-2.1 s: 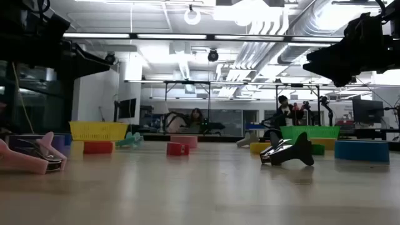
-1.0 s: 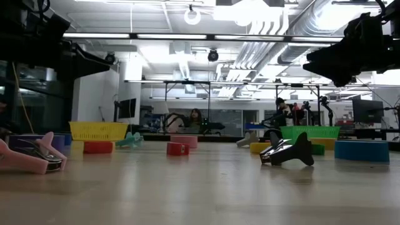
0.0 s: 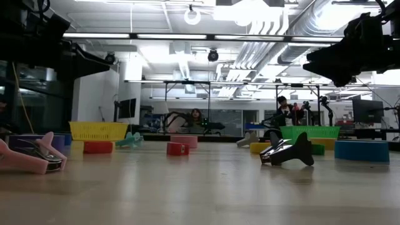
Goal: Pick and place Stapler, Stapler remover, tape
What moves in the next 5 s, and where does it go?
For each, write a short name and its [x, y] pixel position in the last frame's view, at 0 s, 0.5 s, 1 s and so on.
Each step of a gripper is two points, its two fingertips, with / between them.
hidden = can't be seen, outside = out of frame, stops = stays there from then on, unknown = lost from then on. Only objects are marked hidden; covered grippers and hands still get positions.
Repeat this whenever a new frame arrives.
robot's right gripper: [306, 59]/[304, 67] [304, 58]/[304, 66] [304, 57]/[307, 68] [305, 60]/[312, 69] [292, 63]/[300, 68] [278, 94]/[282, 96] [273, 119]/[269, 116] [282, 141]/[273, 136] [279, 142]/[269, 135] [278, 143]/[268, 136] [276, 151]/[269, 145]

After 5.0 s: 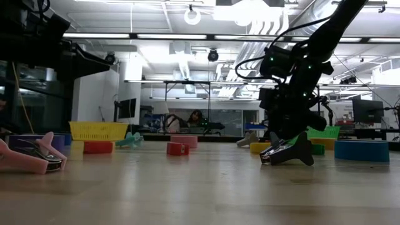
robot's right gripper: [276, 151]/[269, 145] [275, 149]/[272, 147] [283, 135]/[283, 134] [297, 109]/[299, 108] [311, 119]/[314, 118] [306, 119]/[311, 118] [304, 120]/[312, 117] [269, 113]/[274, 113] [252, 112]/[250, 109] [248, 126]/[244, 118] [246, 138]/[240, 133]

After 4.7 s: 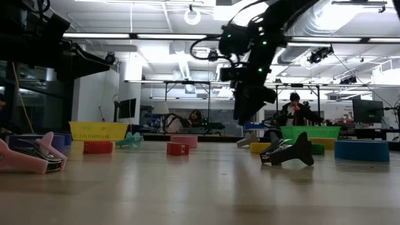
grey staple remover: [248, 139] [248, 139] [249, 139] [259, 137] [272, 127] [303, 89] hidden hidden hidden hidden hidden
robot's right gripper: [241, 126]/[236, 120] [250, 142]/[243, 137] [259, 146]/[254, 144] [258, 147]/[255, 146] [284, 130]/[282, 130] [322, 92]/[319, 93] outside outside outside outside outside

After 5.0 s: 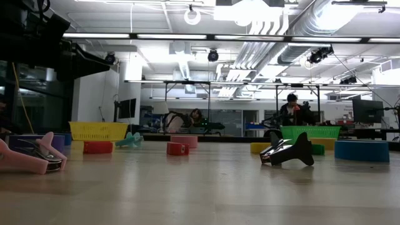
green tape roll: [314, 149] [314, 149] [314, 149] [314, 149] [314, 149] [314, 149] [314, 149] [314, 149] [315, 149] [313, 145] [302, 124]
robot's right gripper: outside outside outside [330, 67]/[343, 74] [301, 91]/[316, 94] [308, 130]/[320, 124] [301, 136]/[314, 131] [316, 161]/[326, 155] [321, 162]/[324, 158] [323, 158]/[324, 157] [302, 122]/[305, 122]

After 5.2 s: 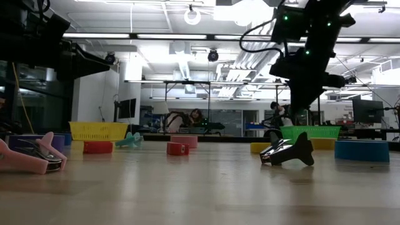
robot's right gripper: [294, 113]/[298, 113] [296, 108]/[300, 108] [299, 117]/[303, 117] [299, 121]/[304, 122] [296, 122]/[307, 122] [268, 102]/[278, 105] [253, 89]/[253, 93] [259, 103]/[253, 103] [266, 125]/[258, 125] [266, 129]/[259, 128] [264, 153]/[257, 149]

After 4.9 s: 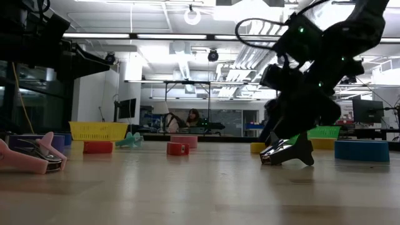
small yellow tape roll: [261, 148] [261, 148] [268, 146] [300, 119] [355, 91] hidden hidden hidden hidden hidden hidden
robot's right gripper: [265, 147]/[259, 144] [260, 155]/[255, 152] [258, 151]/[257, 151] [289, 122]/[289, 124] [356, 91]/[355, 97] outside outside outside outside outside outside

